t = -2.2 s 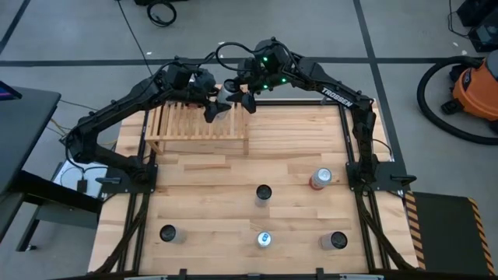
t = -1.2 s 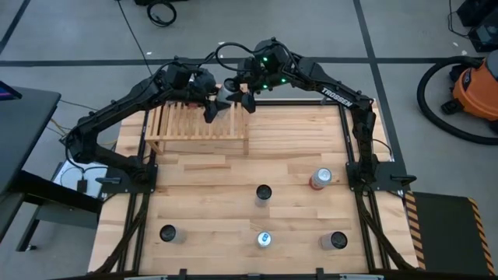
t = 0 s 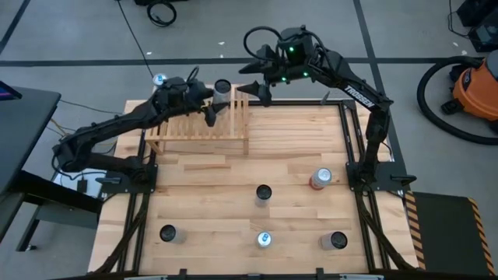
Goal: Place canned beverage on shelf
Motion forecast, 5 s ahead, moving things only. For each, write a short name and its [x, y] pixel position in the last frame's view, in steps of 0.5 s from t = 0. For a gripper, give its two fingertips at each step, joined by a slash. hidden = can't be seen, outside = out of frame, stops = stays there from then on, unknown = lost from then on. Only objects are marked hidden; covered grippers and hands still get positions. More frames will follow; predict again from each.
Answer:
robot's left gripper: [220, 92]/[227, 102] [222, 96]/[229, 106] [219, 93]/[227, 103] [218, 94]/[227, 104] [218, 91]/[228, 102] [220, 83]/[229, 95] [215, 65]/[226, 78] [191, 46]/[203, 62] [187, 49]/[199, 65] stops
robot's right gripper: [237, 89]/[239, 73] [238, 90]/[240, 74] [238, 90]/[240, 74] [238, 90]/[239, 74] [238, 90]/[239, 74] [238, 90]/[239, 74] [239, 92]/[240, 76] [232, 97]/[232, 80] [225, 97]/[227, 81] [222, 101]/[223, 85] [218, 101]/[220, 86]

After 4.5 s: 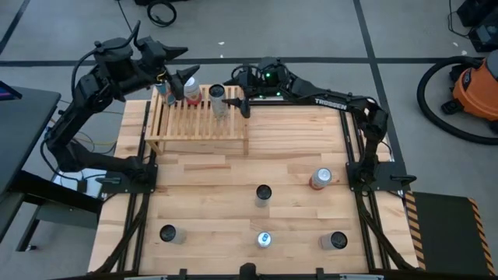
silver can with black lid: [219, 102] [218, 101] [216, 100] [215, 99] [214, 96] [215, 93] stops
robot's right gripper: [222, 101]/[223, 85] [218, 101]/[220, 86] [214, 102]/[216, 88] [213, 98]/[217, 84] [211, 91]/[218, 79] stops

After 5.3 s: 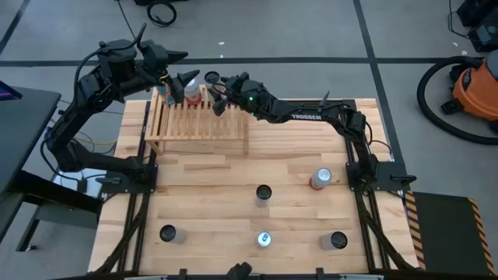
robot's left gripper: [188, 55]/[199, 71] [188, 55]/[199, 71] [188, 57]/[199, 73] [187, 57]/[198, 73] [187, 59]/[198, 75] [187, 65]/[197, 80] [189, 74]/[198, 89] [188, 80]/[196, 95] [192, 92]/[199, 109] [196, 102]/[201, 119] [200, 118]/[202, 137]
robot's right gripper: [208, 89]/[219, 79] [210, 88]/[221, 76] [210, 88]/[222, 76] [214, 87]/[226, 73] [236, 91]/[246, 73] [259, 122]/[261, 103] [265, 178]/[262, 157] [269, 205]/[266, 183] [275, 209]/[273, 187] [284, 215]/[281, 193] [286, 233]/[282, 211]

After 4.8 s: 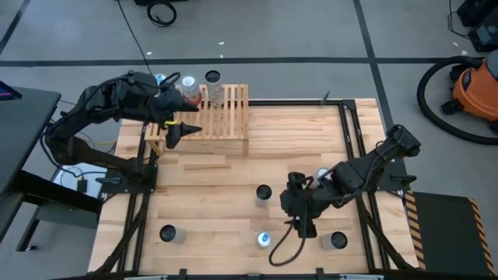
slim blue and silver can: [264, 240] [264, 240] [264, 240] [264, 240] [263, 239] [258, 234] [247, 222] [236, 210] [218, 160] [211, 103] [218, 114]
robot's left gripper: [199, 112]/[202, 129] [201, 127]/[202, 145] [201, 130]/[205, 148] [200, 140]/[203, 159] [200, 141]/[203, 161] [200, 140]/[203, 159] [200, 137]/[203, 156] [191, 124]/[197, 143] [177, 112]/[185, 131] [174, 106]/[184, 124] [174, 102]/[185, 119]
robot's right gripper: [285, 225]/[282, 203] [285, 241]/[280, 220] [276, 250]/[273, 228] [271, 253]/[270, 231] [264, 250]/[264, 229] [262, 246]/[262, 227] [259, 243]/[260, 228] [237, 223]/[238, 207] [212, 154]/[215, 140] [210, 105]/[214, 93] [217, 116]/[220, 104]

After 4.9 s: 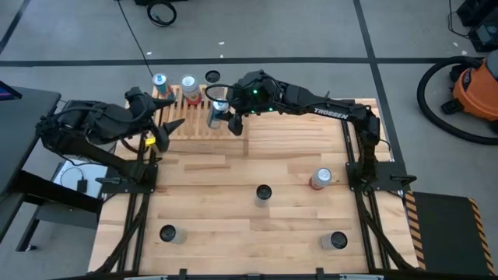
robot's left gripper: [174, 102]/[185, 119] [174, 102]/[185, 119] [174, 102]/[185, 119] [174, 102]/[185, 119] [176, 105]/[186, 123] [177, 105]/[186, 124] [177, 105]/[186, 124] [180, 110]/[187, 130] [177, 111]/[186, 129] [188, 112]/[199, 129] [213, 116]/[225, 132]
robot's right gripper: [216, 115]/[219, 103] [219, 114]/[222, 103] [220, 118]/[223, 107] [219, 118]/[222, 105] [219, 117]/[222, 103] [218, 114]/[222, 100] [218, 112]/[221, 97] [219, 106]/[222, 90] [231, 93]/[235, 76] [252, 86]/[256, 67] [256, 97]/[259, 78]

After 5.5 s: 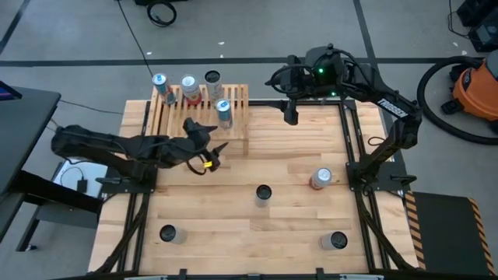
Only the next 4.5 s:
slim blue and silver can: [224, 114] [224, 114] [224, 114] [224, 113] [224, 113] [224, 113] [218, 112] [204, 117] [189, 117] [175, 116]
robot's left gripper: [217, 127]/[228, 142] [213, 117]/[225, 129] [216, 110]/[228, 122] [218, 106]/[229, 117] [219, 106]/[229, 116] [220, 107]/[228, 115] [215, 106]/[223, 115] [200, 112]/[207, 121] [180, 114]/[187, 123] [169, 113]/[176, 122]

